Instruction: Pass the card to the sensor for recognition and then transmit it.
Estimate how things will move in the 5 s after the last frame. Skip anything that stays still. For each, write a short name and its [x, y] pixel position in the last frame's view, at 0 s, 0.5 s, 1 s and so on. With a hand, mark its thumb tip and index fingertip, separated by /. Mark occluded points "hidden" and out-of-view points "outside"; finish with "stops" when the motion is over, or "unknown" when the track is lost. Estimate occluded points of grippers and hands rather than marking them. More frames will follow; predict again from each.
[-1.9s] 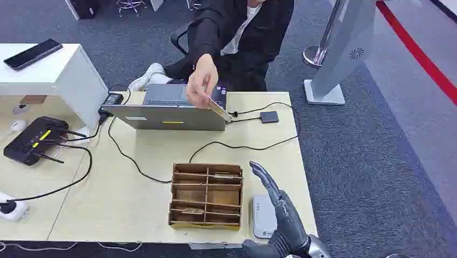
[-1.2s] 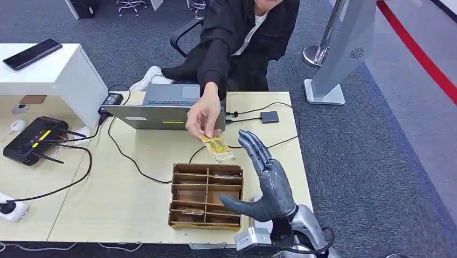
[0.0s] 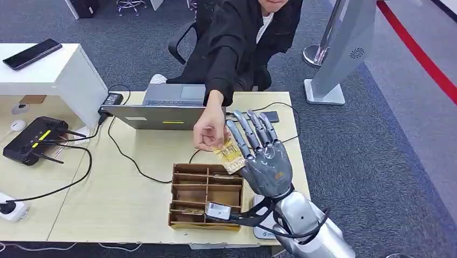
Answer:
yellow printed card: [230, 155] [234, 154] [237, 152] [243, 151] [241, 157] [241, 168] [253, 183] [265, 192] [270, 203] [271, 206] [273, 210]
gray robot hand: [238, 168]/[228, 122] [239, 168]/[233, 124] [239, 160]/[236, 140] [238, 155]/[236, 147] [238, 160]/[237, 152] [242, 172]/[242, 162] [253, 186]/[255, 175] [266, 195]/[268, 184] [271, 206]/[274, 195] [272, 210]/[276, 199] [273, 213]/[278, 202]
human hand on the left: [221, 145]/[214, 150] [225, 143]/[218, 148] [228, 142]/[221, 145] [225, 124]/[220, 129] [236, 74]/[233, 84] [231, 55]/[226, 70] [208, 60]/[201, 73] [210, 57]/[201, 67] [207, 60]/[198, 71] [209, 61]/[201, 73] [211, 62]/[205, 75]
human hand on the right: outside outside outside [230, 73]/[224, 81] [227, 71]/[221, 79] [219, 66]/[214, 77] [204, 65]/[199, 76] [202, 66]/[197, 71] [201, 67]/[198, 74] [203, 67]/[202, 75] [206, 67]/[205, 76]

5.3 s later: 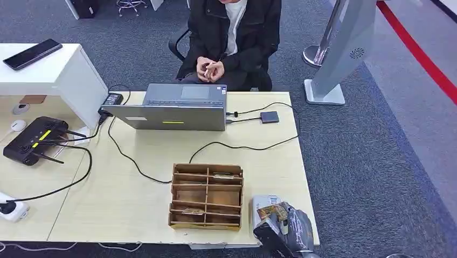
yellow printed card: [273, 212] [274, 211] [274, 210] [274, 208] [276, 184] [276, 174] [252, 144] [233, 122] [220, 100] [208, 65] [196, 64]
gray robot hand: [273, 215]/[279, 205] [274, 214]/[279, 204] [274, 213]/[280, 203] [275, 211]/[278, 200] [276, 186]/[280, 176] [277, 176]/[279, 167] [255, 148]/[255, 138] [233, 126]/[234, 115] [213, 129]/[218, 104] [196, 146]/[209, 87] [186, 157]/[204, 92]
human hand on the left: [213, 63]/[207, 76] [204, 65]/[198, 78] [194, 67]/[189, 77] [198, 64]/[194, 78] [199, 63]/[196, 76] [208, 56]/[203, 69] [231, 98]/[216, 112] [230, 110]/[215, 125] [207, 96]/[208, 104] [197, 62]/[199, 68] [194, 60]/[190, 64]
human hand on the right: [208, 67]/[208, 77] [203, 69]/[201, 78] [201, 71]/[195, 77] [199, 63]/[196, 73] [201, 61]/[194, 71] [204, 72]/[203, 81] outside [204, 72]/[204, 82] outside [207, 71]/[201, 78] [202, 66]/[196, 72]

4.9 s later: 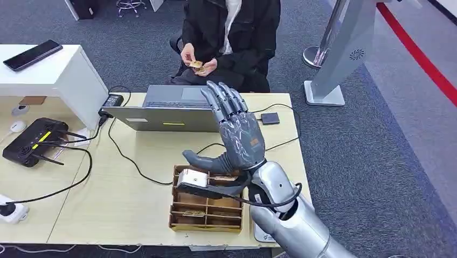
gray robot hand: [185, 153]/[203, 89] [191, 172]/[207, 106] [196, 191]/[211, 123] [201, 206]/[214, 139] [204, 204]/[214, 150] [217, 194]/[213, 150] [218, 195]/[213, 151] [221, 198]/[213, 155] [221, 199]/[214, 156] [221, 200]/[214, 157] [221, 194]/[214, 160]
human hand on the left: [194, 60]/[190, 64] outside outside outside outside [201, 53]/[191, 62] [199, 54]/[191, 66] [201, 60]/[196, 72] [203, 62]/[198, 73] [204, 63]/[199, 74] [197, 61]/[192, 71]
human hand on the right: [203, 66]/[196, 73] [201, 65]/[195, 71] [199, 64]/[193, 69] [197, 63]/[192, 67] [198, 63]/[192, 67] [196, 56]/[190, 66] [195, 58]/[189, 70] [200, 62]/[196, 73] [202, 62]/[199, 72] [204, 60]/[201, 71] [197, 57]/[194, 68]

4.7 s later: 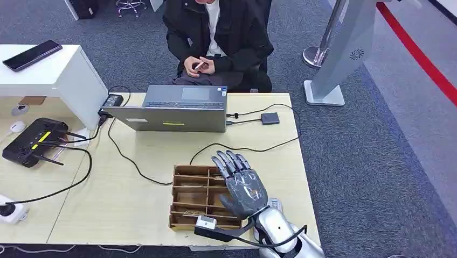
yellow printed card: [199, 66] [190, 62] [190, 65] [190, 68] [186, 73] [179, 80] [181, 73] [183, 69] stops
yellow printed card: [226, 179] [226, 179] [227, 180] [227, 181] [226, 181] [224, 180] [210, 168] [202, 157] [201, 146] [203, 130] [200, 102]
gray robot hand: [221, 197]/[214, 158] [221, 192]/[214, 162] [221, 189]/[216, 168] [222, 186]/[219, 174] [220, 184]/[218, 175] [216, 181]/[215, 173] [215, 175]/[214, 167] [215, 169]/[213, 161] [214, 157]/[212, 149] [213, 140]/[211, 131] [212, 136]/[211, 113]
human hand on the left: [201, 62]/[196, 74] [193, 60]/[189, 68] [194, 62]/[188, 70] [195, 63]/[187, 71] [191, 67]/[183, 76] [184, 72]/[175, 83] [184, 65]/[177, 77] [186, 62]/[182, 75] [188, 63]/[186, 78] stops
human hand on the right: [201, 59]/[199, 70] [194, 56]/[191, 67] [193, 59]/[190, 69] [192, 62]/[190, 71] [188, 66]/[185, 76] [180, 73]/[179, 83] [187, 60]/[183, 75] [195, 58]/[200, 79] [193, 81]/[217, 106] [181, 102]/[203, 126] [182, 87]/[190, 105]

